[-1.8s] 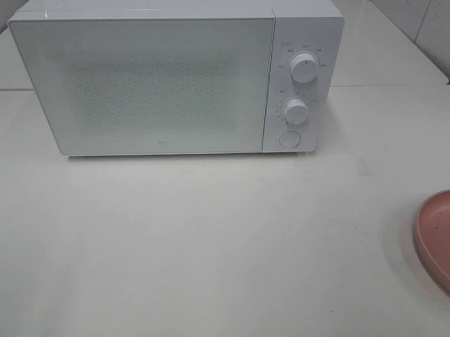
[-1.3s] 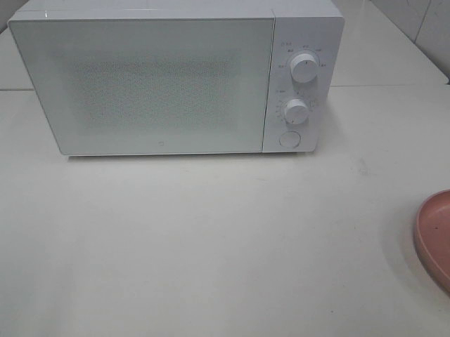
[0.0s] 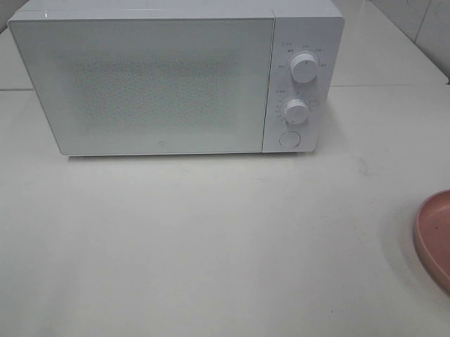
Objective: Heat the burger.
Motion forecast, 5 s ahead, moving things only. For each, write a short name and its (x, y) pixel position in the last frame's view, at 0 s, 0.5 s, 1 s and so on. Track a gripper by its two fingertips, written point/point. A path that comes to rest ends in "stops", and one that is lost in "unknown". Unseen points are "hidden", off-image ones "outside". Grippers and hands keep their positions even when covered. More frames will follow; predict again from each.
black robot gripper: outside outside outside (432, 72)/(437, 71) (390, 94)/(396, 93) (339, 115)/(345, 114) (324, 115)/(330, 114) (316, 116)/(321, 114) (325, 125)/(328, 120) (318, 143)/(319, 138) (310, 161)/(310, 155)

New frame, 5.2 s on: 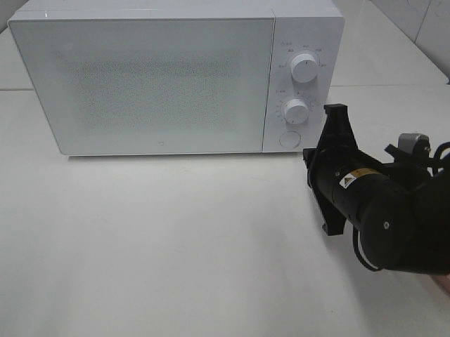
white microwave door: (151, 87) (151, 87) (151, 87) (151, 87) (151, 87) (151, 87) (148, 95) (133, 119) (89, 151) (59, 169) (58, 169)
black robot gripper: (307, 156)/(307, 150) (296, 149)/(296, 144) (289, 143)/(289, 138) (288, 141)/(288, 136) (288, 140)/(288, 136) (288, 140)/(288, 136) (287, 140)/(287, 135) (286, 140)/(286, 135) (286, 140)/(286, 135) (288, 142)/(288, 137) (292, 153)/(291, 147)

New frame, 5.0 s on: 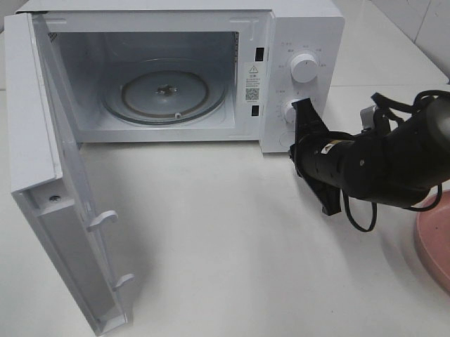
black robot gripper: (292, 153)/(291, 147) (287, 173)/(292, 162) (302, 194)/(315, 182) (347, 219)/(370, 208) (392, 244)/(425, 234) (392, 255)/(430, 241) (392, 267)/(436, 248) (399, 268)/(436, 251) (421, 265)/(431, 257) (427, 266)/(434, 258) (432, 264)/(438, 256)

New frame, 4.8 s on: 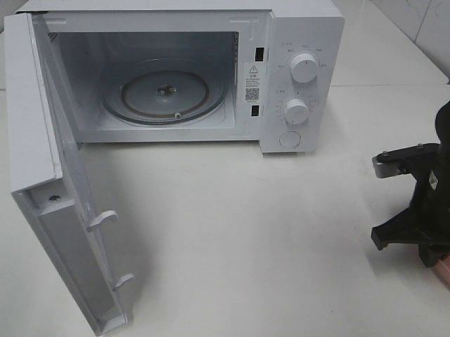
pink plate: (443, 239) (446, 230) (447, 221) (447, 214) (444, 209) (418, 216) (387, 225) (334, 220) (281, 216) (282, 191) (275, 187)
burger: hidden hidden hidden hidden hidden (436, 197) (402, 199) (340, 187) (278, 176) (274, 152) (264, 150)
black robot gripper: (428, 265)/(435, 257) (437, 262)/(443, 254) (433, 254)/(440, 247) (436, 256)/(442, 249) (434, 260)/(439, 253) (418, 276)/(421, 267) (399, 292)/(401, 282) (364, 285)/(365, 275) (328, 277)/(330, 267) (330, 237)/(334, 228) (330, 223)/(334, 214)

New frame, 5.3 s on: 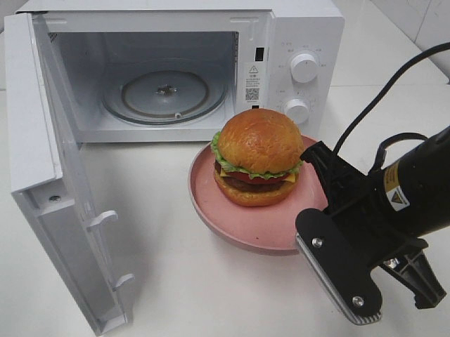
pink plate: (269, 192) (250, 178) (220, 159) (197, 143) (181, 127) (168, 110) (168, 95) (171, 89) (164, 79) (163, 84) (161, 92)
burger: (258, 157) (239, 145) (209, 127) (187, 113) (174, 98) (162, 82) (161, 68) (164, 64) (158, 56) (160, 61) (158, 69)
black robot gripper: (330, 225)/(334, 216) (310, 209)/(313, 200) (270, 188)/(274, 179) (238, 170)/(242, 162) (215, 153)/(217, 145) (194, 135)/(197, 127) (188, 121)/(190, 114) (188, 116)/(189, 108) (177, 107)/(179, 100) (176, 112)/(177, 104) (171, 123)/(174, 105)

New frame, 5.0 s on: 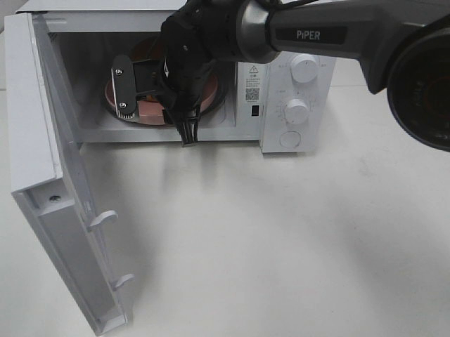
black robot gripper: (171, 123)/(174, 105) (175, 137)/(178, 105) (208, 154)/(212, 120) (258, 173)/(264, 142) (308, 191)/(316, 163) (379, 209)/(394, 177) outside outside outside outside outside

